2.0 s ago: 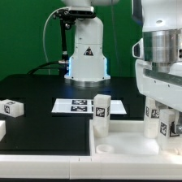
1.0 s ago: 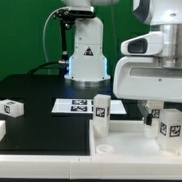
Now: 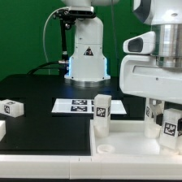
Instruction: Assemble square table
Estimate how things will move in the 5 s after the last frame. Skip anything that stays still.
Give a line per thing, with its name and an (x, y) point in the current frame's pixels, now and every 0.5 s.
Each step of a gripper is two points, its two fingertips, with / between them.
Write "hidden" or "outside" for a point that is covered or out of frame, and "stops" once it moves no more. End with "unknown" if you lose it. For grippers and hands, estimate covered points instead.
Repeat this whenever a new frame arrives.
gripper: (163, 125)/(179, 129) (166, 125)/(171, 131) (165, 122)/outside (160, 123)/outside (165, 125)/outside (166, 125)/(180, 129) (173, 126)/(178, 131) (164, 122)/outside (158, 123)/outside (163, 125)/outside (168, 124)/(179, 129)

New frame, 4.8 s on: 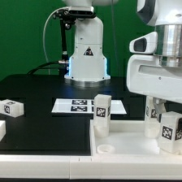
gripper: (166, 124)/(180, 128) (172, 125)/(178, 130) (168, 123)/outside (158, 123)/outside (159, 126)/outside (162, 125)/(178, 129) (166, 125)/(173, 130) (171, 125)/(170, 131) (168, 121)/outside (160, 120)/outside (154, 123)/outside

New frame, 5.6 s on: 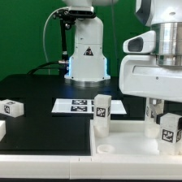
gripper: (163, 125)/(180, 128) (165, 122)/(175, 127) (171, 123)/(171, 129) (170, 121)/(169, 131) (168, 103)/(169, 111) (164, 102)/(167, 111) (132, 85)/(144, 91) (115, 88)/(139, 92) (69, 83)/(97, 85) (61, 86)/(93, 86) (36, 92)/(67, 92)

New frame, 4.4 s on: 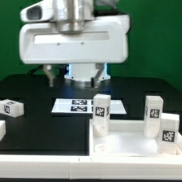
gripper: (66, 84)/(98, 85) (34, 92)/(65, 92) (31, 95)/(60, 93) (17, 105)/(42, 102) (14, 110)/(37, 107) (28, 109)/(53, 107) (6, 91)/(32, 89) (7, 98)/(32, 95) (5, 102)/(28, 97) (2, 104)/(25, 101) outside/(23, 102)

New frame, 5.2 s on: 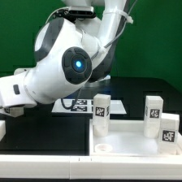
white table leg: (10, 108) (12, 108) (6, 89) (20, 83) (38, 84) (57, 78) (72, 75) (79, 83) (86, 92) (91, 100) (95, 107)
gripper: (0, 106)/(23, 103) (5, 105)/(18, 104) (3, 85)/(15, 84) (2, 81)/(14, 81) (39, 78)/(52, 79) (45, 76)/(59, 76) (56, 65)/(72, 65) (43, 70)/(59, 71) (79, 86)/(96, 87) (74, 87)/(91, 88) (81, 96)/(98, 96)

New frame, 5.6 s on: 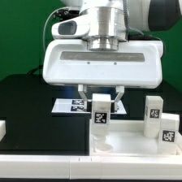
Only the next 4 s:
white table leg: (168, 135) (167, 135) (166, 135) stops
white table leg: (101, 117) (101, 122) (102, 127) (102, 131) stops
white square tabletop: (136, 139) (135, 139) (133, 139) (133, 139) stops
gripper: (91, 112)/(107, 113) (95, 118)/(111, 119) (95, 125)/(111, 126) (91, 125)/(112, 127) (86, 115)/(124, 116) (73, 118)/(110, 119) (88, 122)/(117, 124) (94, 122)/(110, 125) (97, 123)/(108, 128)

